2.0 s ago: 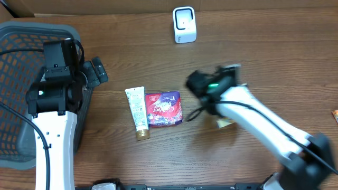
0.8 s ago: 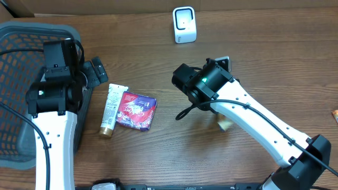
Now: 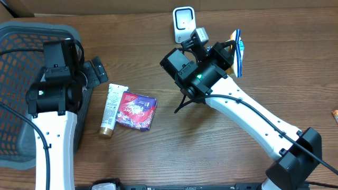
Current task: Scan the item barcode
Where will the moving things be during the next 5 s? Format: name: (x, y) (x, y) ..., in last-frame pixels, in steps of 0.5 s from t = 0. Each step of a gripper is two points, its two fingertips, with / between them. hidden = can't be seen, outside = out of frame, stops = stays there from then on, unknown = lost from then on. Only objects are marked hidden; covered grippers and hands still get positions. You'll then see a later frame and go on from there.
pale yellow snack packet: (232, 54) (228, 71) (242, 95) (253, 92) (253, 92) (253, 92) (254, 92) (255, 93) (256, 95) (200, 101) (155, 99)
robot's right gripper: (238, 46)/(238, 46) (230, 63)/(230, 63) (245, 91)/(245, 91) (215, 115)/(227, 105) (222, 122)/(241, 107) (231, 111)/(251, 96) (234, 118)/(252, 102) (242, 118)/(254, 98) (252, 109)/(253, 109) (187, 124)/(188, 124) (155, 112)/(155, 112)

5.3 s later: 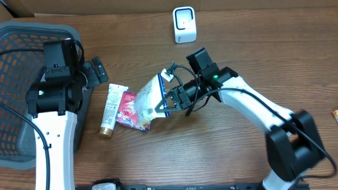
pale yellow snack packet: (151, 100) (171, 98) (189, 96) (189, 94) (189, 96) (190, 98) (190, 100) (191, 101) (189, 103) (188, 109) (189, 113)
pink and purple pack: (136, 111) (136, 114) (137, 117) stops
robot's right gripper: (157, 111)/(157, 111) (185, 108)/(185, 108) (205, 105)/(225, 103) (212, 91)/(212, 91) (193, 90)/(193, 90) (184, 100)/(184, 100) (188, 111)/(188, 111) (196, 97)/(196, 97) (201, 110)/(201, 110) (199, 123)/(199, 123) (206, 123)/(206, 123)

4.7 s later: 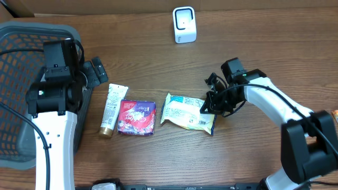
pale yellow snack packet: (189, 113) (189, 113) (190, 113) (190, 113) (190, 113) (190, 112) (192, 109) (193, 103) (195, 101) (191, 103) (186, 106)
robot's right gripper: (203, 114)/(203, 114) (208, 132)/(208, 132) (196, 109)/(217, 111) (204, 112)/(225, 108) (187, 122)/(206, 106) (179, 135)/(196, 116) (181, 130)/(196, 112) (180, 120)/(193, 101) (183, 106)/(199, 89) (188, 100)/(188, 100) (175, 116)/(193, 99)

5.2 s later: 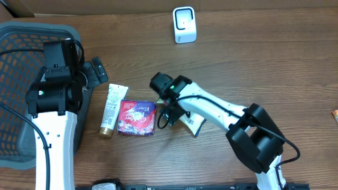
pale yellow snack packet: (185, 108) (173, 112) (178, 107) (180, 105) (189, 103) (190, 105) (186, 108) stops
robot's right gripper: (175, 120)/(193, 104) (164, 122)/(177, 110) (171, 116)/(182, 107) (179, 110)/(180, 110) (191, 121)/(191, 120) (180, 101)/(181, 100) (178, 114)/(184, 98) (180, 104)/(181, 104) (192, 121)/(192, 121) (195, 117)/(195, 117) (202, 112)/(202, 112)

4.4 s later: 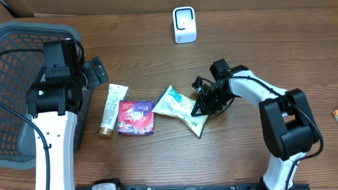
pale yellow snack packet: (183, 110) (184, 110) (186, 110) (187, 109) (194, 103) (199, 100) (199, 100) (199, 100) (199, 100) (198, 100) (196, 101)
robot's left gripper: (69, 80)/(99, 69) (69, 80)/(99, 69) (69, 80)/(99, 69) (70, 81)/(99, 69) (70, 81)/(100, 70) (85, 79)/(113, 69) (141, 73)/(141, 73) (191, 86)/(191, 86) (187, 92)/(187, 92) (184, 91)/(184, 91) (182, 92)/(182, 92)
robot's right gripper: (194, 117)/(194, 117) (198, 114)/(198, 114) (196, 109)/(196, 109) (199, 123)/(199, 123) (207, 112)/(207, 112) (211, 98)/(221, 98) (251, 91)/(251, 91) (237, 85)/(251, 92) (223, 87)/(235, 96) (215, 89)/(227, 96) (207, 90)/(218, 96)

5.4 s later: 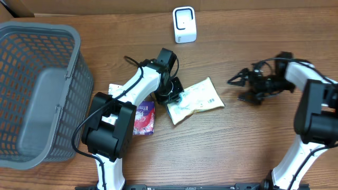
pale yellow snack packet: (194, 101) (200, 98) (200, 97) (195, 97) (191, 96) (202, 96) (217, 92) (220, 98) stops
robot's left gripper: (179, 100)/(179, 100) (207, 92)/(207, 92) (201, 75)/(206, 70) (167, 66)/(177, 63) (159, 69)/(169, 68) (159, 69)/(168, 67) (160, 68)/(169, 67) (165, 66)/(174, 65) (166, 66)/(175, 65) (164, 67)/(178, 65) (159, 68)/(180, 65)
robot's right gripper: (229, 86)/(240, 99) (236, 92)/(248, 107) (229, 105)/(239, 123) (199, 101)/(208, 120) (194, 111)/(194, 111) (218, 110)/(218, 110) (226, 81)/(226, 81) (225, 90)/(231, 87) (225, 93)/(243, 85) (227, 107)/(243, 102) (218, 103)/(232, 99)

